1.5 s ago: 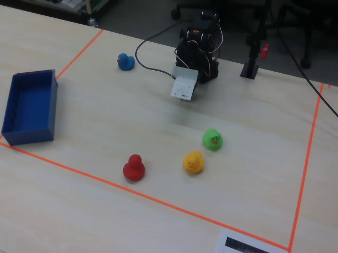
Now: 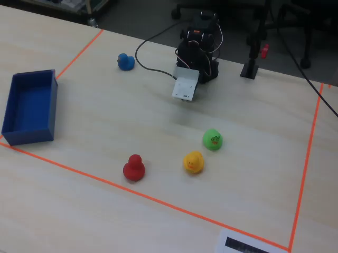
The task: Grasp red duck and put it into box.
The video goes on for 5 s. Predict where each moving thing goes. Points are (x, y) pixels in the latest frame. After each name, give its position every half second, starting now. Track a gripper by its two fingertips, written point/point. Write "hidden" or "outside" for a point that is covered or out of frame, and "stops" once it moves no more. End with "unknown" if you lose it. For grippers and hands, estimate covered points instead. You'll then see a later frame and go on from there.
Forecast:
red rubber duck: (134, 168) (134, 168) (134, 168) (134, 168) (134, 168) (134, 168) (131, 167) (116, 151) (88, 130) (68, 125) (49, 121)
gripper: (184, 100)/(184, 100) (176, 107)/(177, 108) (160, 111)/(172, 113) (139, 135)/(152, 137) (126, 157)/(143, 164) (127, 164)/(143, 171) (124, 167)/(129, 169) (117, 154)/(120, 155) (64, 115)/(66, 117) (32, 92)/(32, 93) (30, 103)/(31, 105)

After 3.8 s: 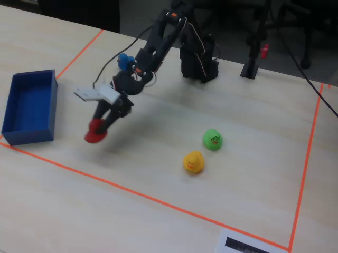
red rubber duck: (96, 132) (76, 127) (57, 123) (37, 118) stops
gripper: (88, 130)/(91, 132) (39, 97)/(39, 99) (33, 101)/(33, 103) (28, 102)/(28, 107) (30, 98)/(28, 101) (90, 79)/(90, 79) (159, 69)/(159, 69) (180, 85)/(180, 85) (182, 97)/(182, 97) (184, 99)/(184, 99) (185, 99)/(185, 99)

